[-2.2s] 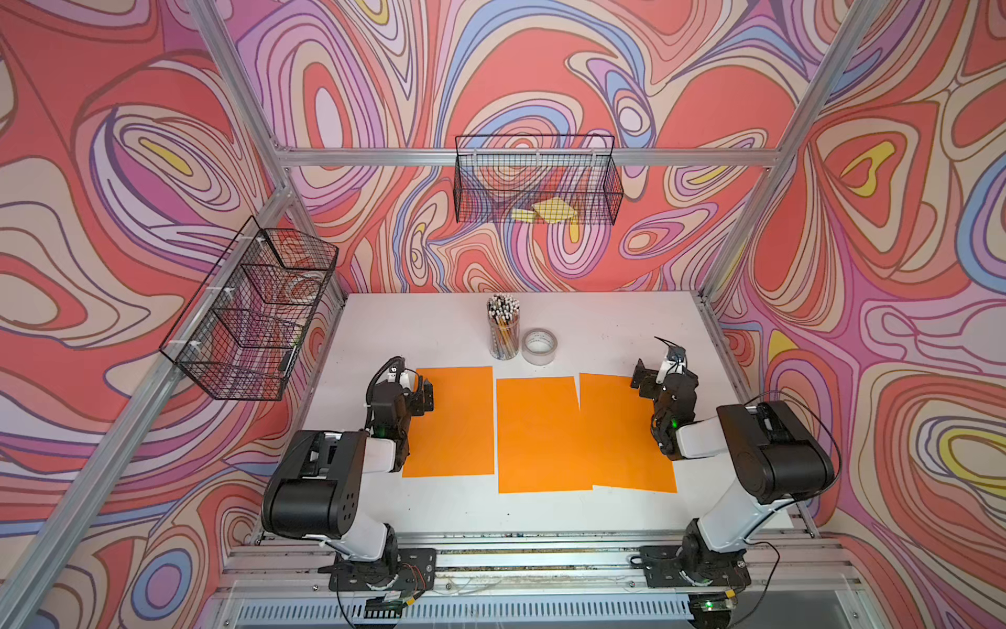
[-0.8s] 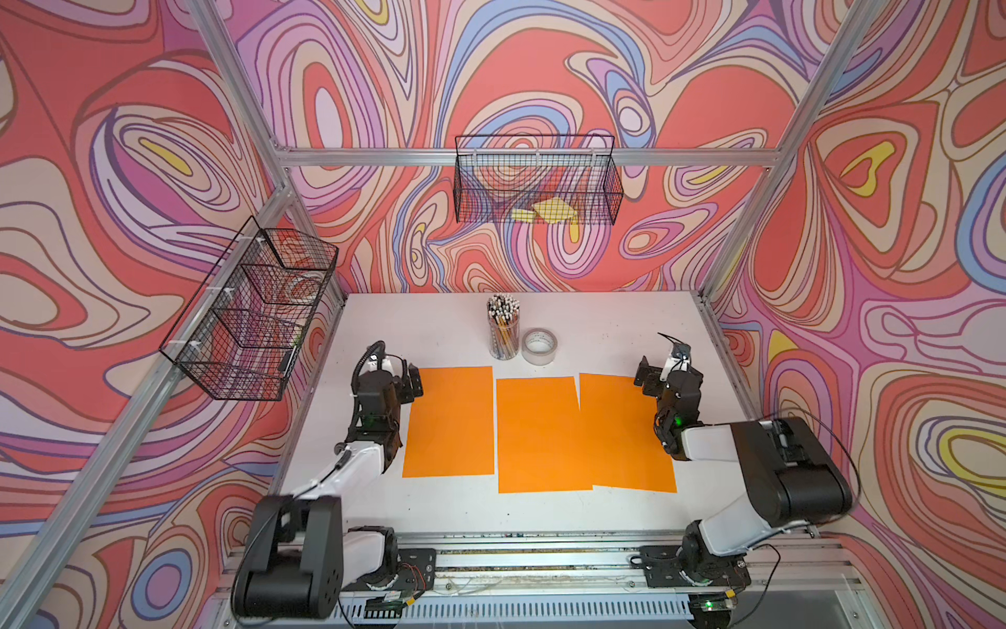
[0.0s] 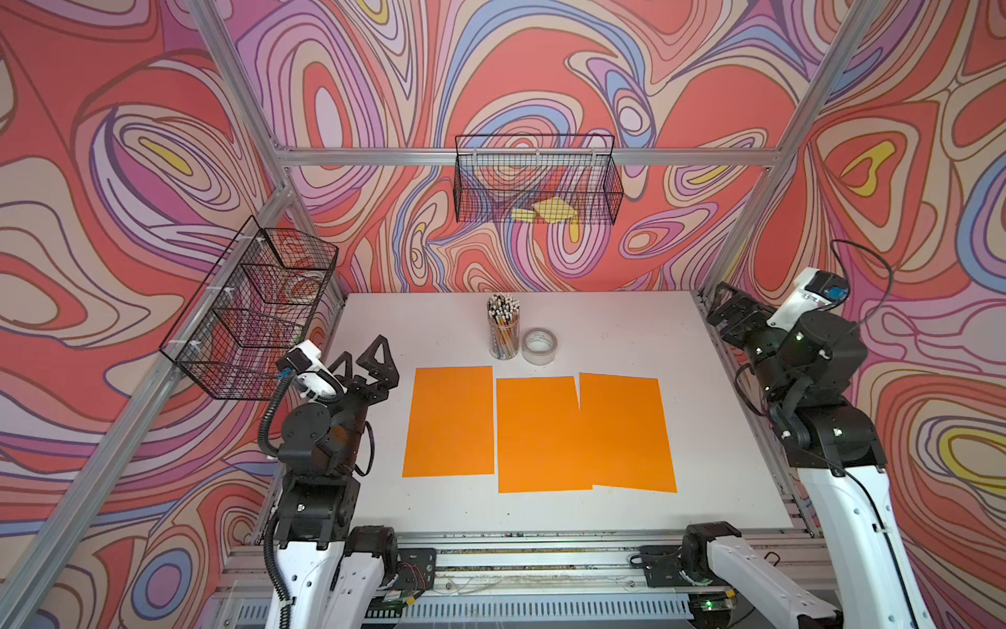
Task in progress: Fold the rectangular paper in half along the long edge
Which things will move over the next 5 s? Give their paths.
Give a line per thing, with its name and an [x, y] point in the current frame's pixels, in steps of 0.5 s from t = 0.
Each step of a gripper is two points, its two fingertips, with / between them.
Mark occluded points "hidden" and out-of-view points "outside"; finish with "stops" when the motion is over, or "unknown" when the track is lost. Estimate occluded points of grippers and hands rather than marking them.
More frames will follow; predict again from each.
orange paper sheet: [624, 431] [624, 431] [624, 431] [624, 431] [624, 431] [624, 431] [627, 425] [635, 410] [641, 403] stops
robot's left gripper: [349, 354]/[382, 338] [380, 356]/[409, 347] [477, 350]/[514, 356] [482, 391]/[512, 396] [483, 418]/[499, 420] [487, 424]/[501, 426] [486, 424]/[500, 426] [477, 424]/[491, 425] [482, 428]/[500, 430] [510, 425]/[525, 425] [523, 435]/[533, 435]
robot's right gripper: [722, 285]/[764, 308] [669, 322]/[704, 344] [641, 350]/[671, 369] [603, 385]/[632, 397] [585, 413]/[616, 423] [595, 417]/[626, 428] [608, 399]/[639, 410] [620, 376]/[649, 386] [636, 356]/[670, 367] [575, 422]/[600, 436] [567, 431]/[591, 442]

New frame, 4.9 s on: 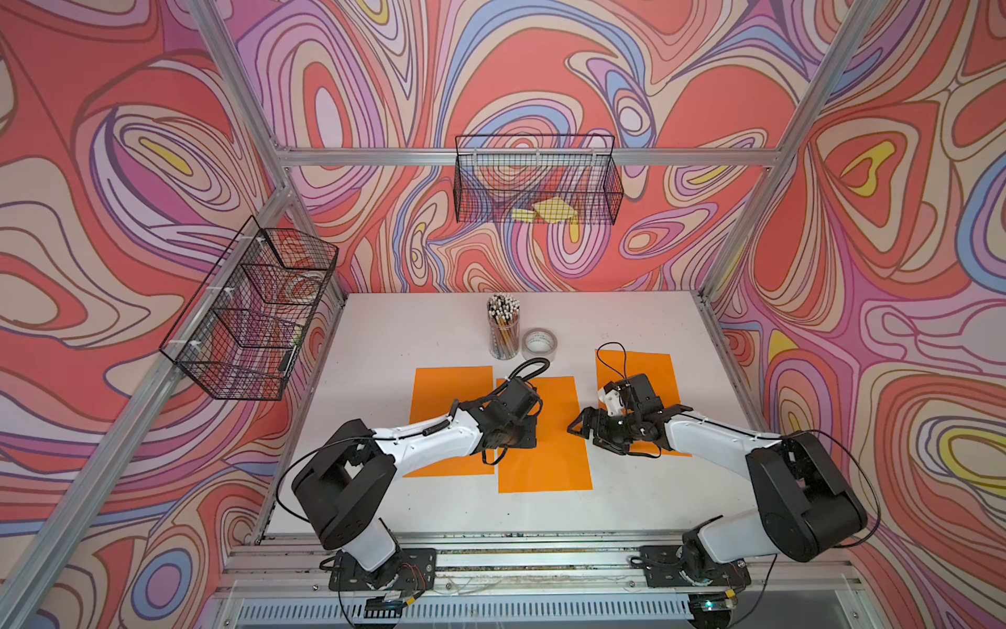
robot's right gripper: [569, 430]/[593, 442] [553, 431]/[576, 441] [556, 423]/[579, 434] [572, 457]/[598, 471] [553, 450]/[575, 463] [551, 442]/[573, 455] [569, 419]/[593, 432] [568, 432]/[593, 444] [538, 418]/[557, 427] [548, 433]/[567, 444] [566, 448]/[588, 461]

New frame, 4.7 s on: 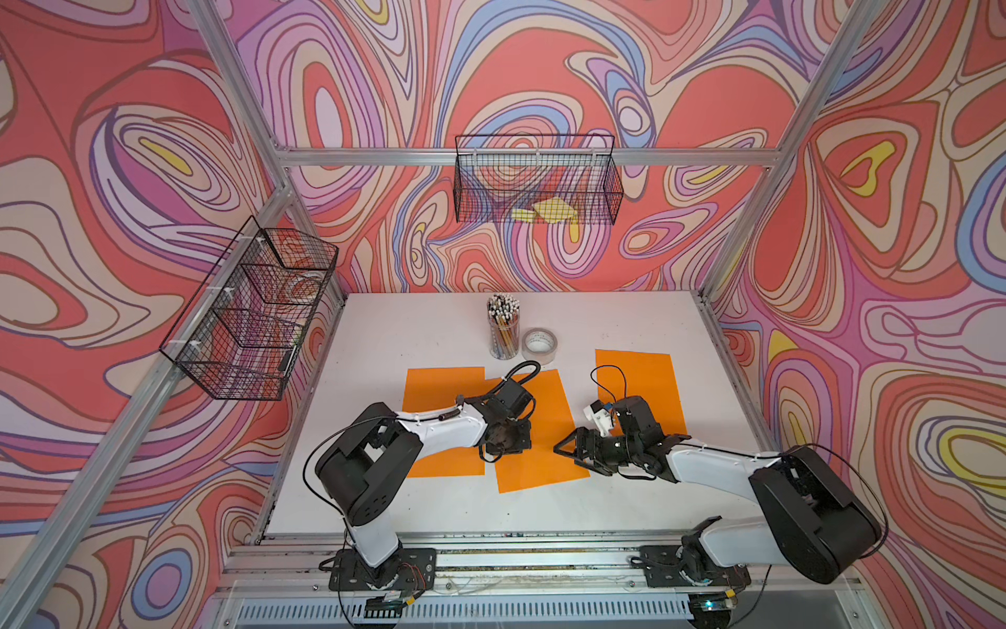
orange paper sheet: [534, 429] [534, 429] [533, 428] [531, 425] [533, 426] [536, 428] [535, 427] [536, 428] [536, 428] [541, 429] [559, 420]
robot's left gripper: [523, 446]/[523, 446] [523, 446]/[523, 446] [524, 446]/[524, 446] [525, 445]/[525, 445] [525, 445]/[525, 445] [525, 445]/[525, 445] [525, 445]/[525, 445] [524, 446]/[524, 446] [518, 449]/[518, 449] [496, 443]/[515, 440] [485, 445]/[508, 437]
robot's right gripper: [555, 450]/[574, 461] [582, 462]/[604, 480] [571, 451]/[591, 471] [554, 435]/[570, 452] [546, 422]/[559, 437] [554, 403]/[562, 416] [555, 417]/[565, 427] [550, 410]/[558, 415] [558, 417]/[559, 418] [566, 417]/[567, 417] [576, 405]/[577, 405]

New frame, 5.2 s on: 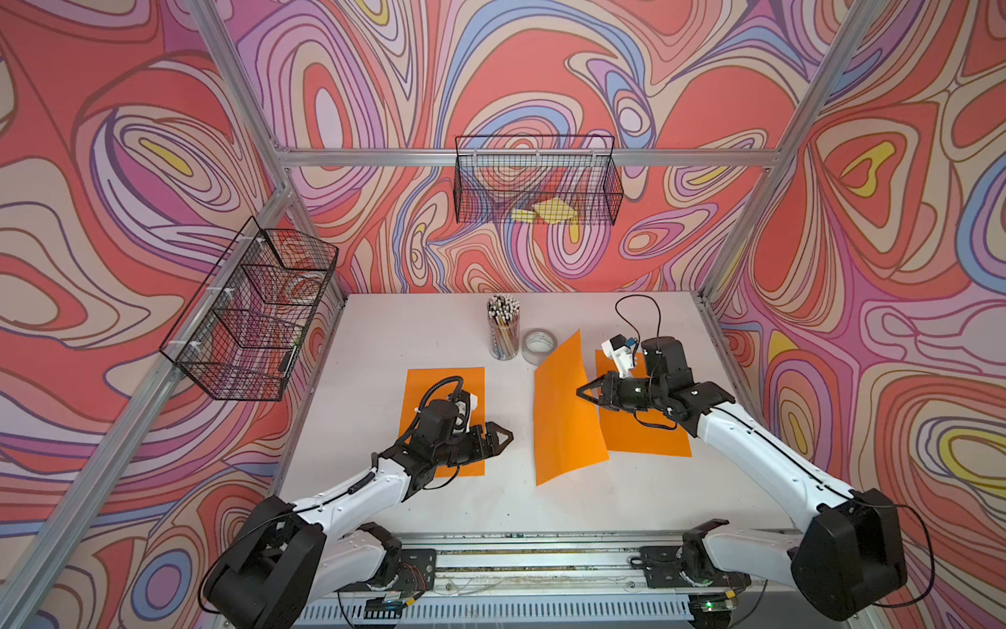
orange paper sheet: [566, 415] [579, 383] [569, 375] [572, 378] [572, 379] [570, 375] [586, 376] [592, 379] [590, 372] [591, 362] [607, 375]
robot's left gripper: [490, 444]/[512, 436] [513, 414]/[523, 408] [523, 390]/[526, 387] [532, 383]/[533, 377] [532, 379]/[531, 375] [528, 376]/[527, 373] [530, 382]/[529, 374] [545, 356]/[540, 345] [547, 372]/[544, 351] stops
robot's right gripper: [578, 393]/[579, 393] [584, 354]/[585, 354] [582, 341]/[583, 341] [588, 334]/[588, 334] [590, 350]/[590, 350] [599, 361]/[599, 361] [605, 355]/[606, 355] [611, 338]/[611, 338] [613, 327]/[614, 327] [621, 334]/[622, 334] [646, 333]/[646, 333]

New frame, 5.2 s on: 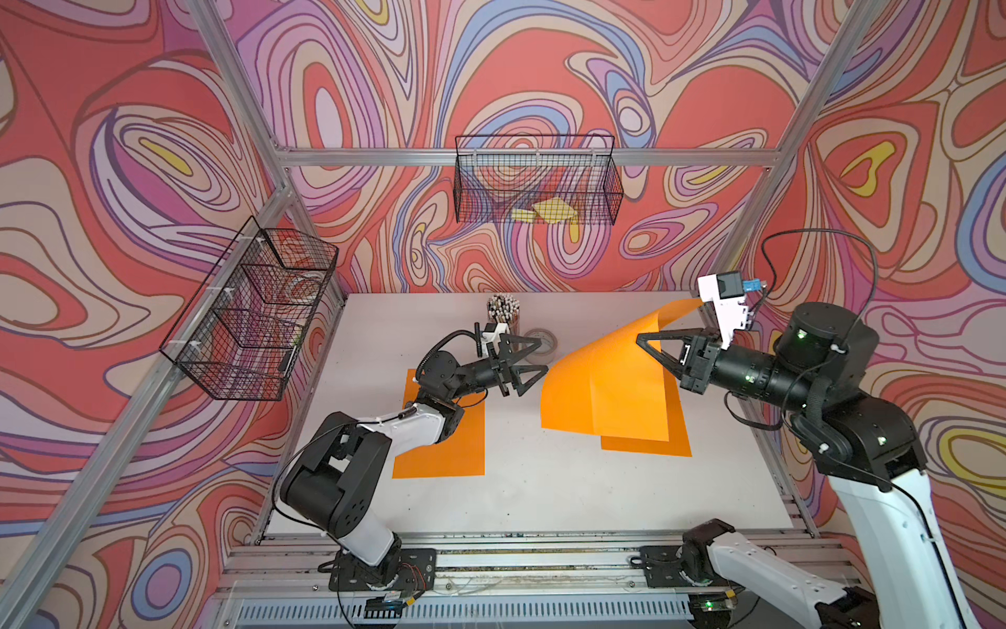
orange paper sheet: [613, 381] [591, 382] [579, 385] [577, 388] [577, 393] [572, 409] [566, 429] [561, 427] [563, 421] [576, 454] [588, 486]
robot's left gripper: [547, 369]/[542, 344] [547, 368]/[540, 343] [545, 362]/[539, 343] [540, 360]/[537, 349] [539, 360]/[538, 356] [538, 360]/[537, 360] [534, 390]/[534, 390] [537, 387]/[538, 385] [535, 386]/[541, 380] [523, 420]/[535, 409] [502, 437]/[528, 426]
robot's right gripper: [639, 336]/[640, 335] [612, 333]/[613, 333] [602, 348]/[602, 348] [608, 358]/[608, 358] [616, 356]/[617, 356] [608, 359]/[608, 359] [600, 406]/[601, 406] [591, 390]/[591, 390] [587, 384]/[596, 386] [593, 402]/[612, 409] [591, 415]/[605, 421]

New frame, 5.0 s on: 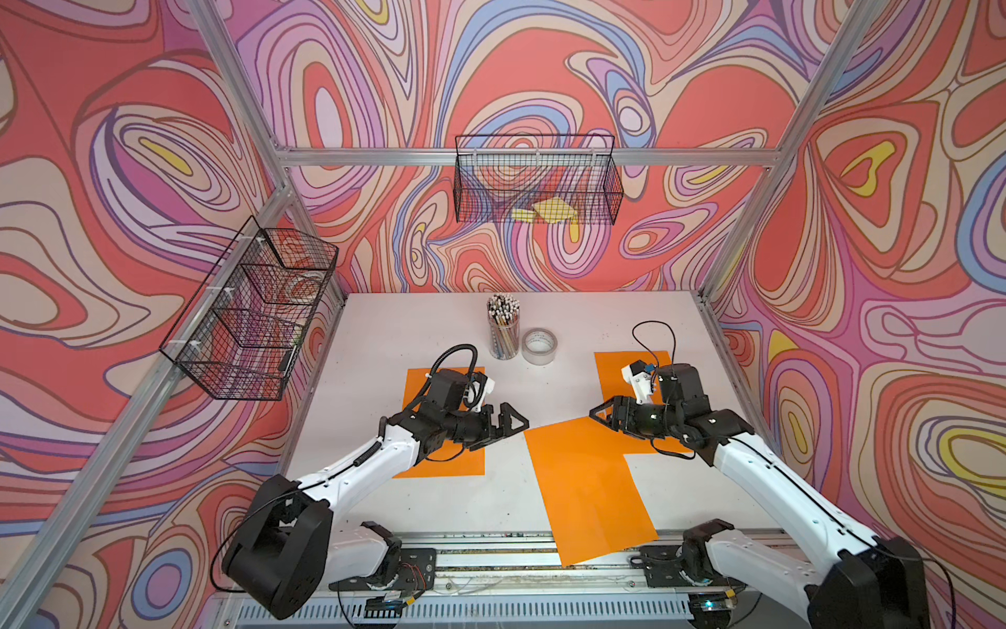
orange paper sheet: [588, 486] [580, 474] [569, 459] [559, 443] [558, 442] [558, 442] [557, 442] [556, 442] [554, 441] [550, 441] [545, 442]
robot's left gripper: [503, 437]/[529, 426] [498, 475]/[523, 464] [493, 476]/[521, 463] [536, 432]/[542, 427] [540, 437]/[542, 435] stops
robot's right gripper: [592, 412]/[607, 418] [585, 457]/[592, 460] [563, 440]/[568, 442] [551, 417]/[556, 419] [578, 391]/[589, 397] [580, 411]/[594, 416] [574, 410]/[587, 415] [574, 407]/[586, 413] [567, 409]/[577, 416] [563, 417]/[570, 426] [561, 409]/[565, 418]

